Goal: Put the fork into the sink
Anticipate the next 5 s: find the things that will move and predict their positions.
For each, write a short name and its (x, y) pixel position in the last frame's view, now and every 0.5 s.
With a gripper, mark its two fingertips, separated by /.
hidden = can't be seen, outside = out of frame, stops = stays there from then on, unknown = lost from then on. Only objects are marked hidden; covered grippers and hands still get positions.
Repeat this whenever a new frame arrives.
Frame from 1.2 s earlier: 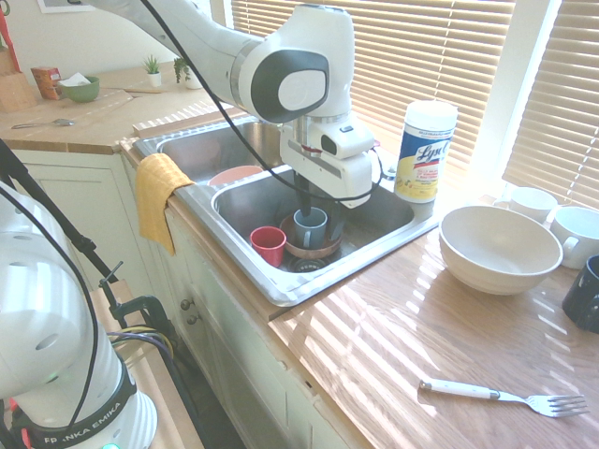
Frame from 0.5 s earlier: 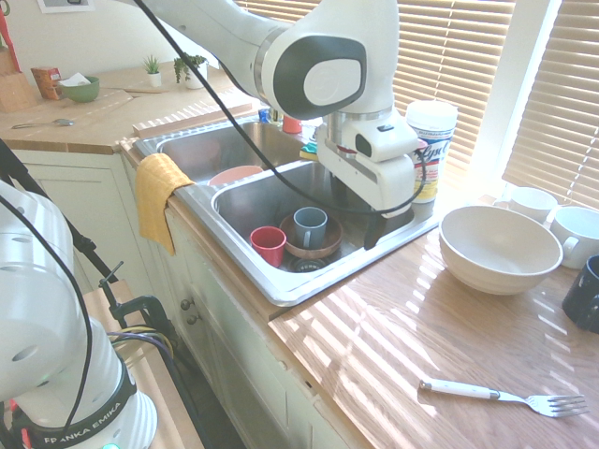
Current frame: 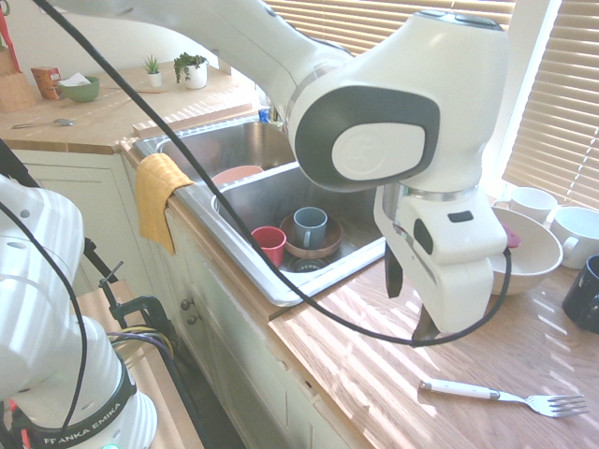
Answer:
white-handled fork: (505, 397) (505, 397) (505, 397) (506, 397) (505, 394) (513, 378) (507, 306) (443, 201) (343, 174) (334, 208) (324, 241)
gripper: (421, 345)/(397, 298) (439, 405)/(417, 349) (459, 417)/(434, 359) (473, 419)/(450, 370) (476, 401)/(467, 385) (474, 394)/(473, 392) (504, 325)/(502, 323) (434, 180)/(433, 179) (351, 168)/(350, 168) (328, 221)/(327, 220) (321, 253)/(320, 252)

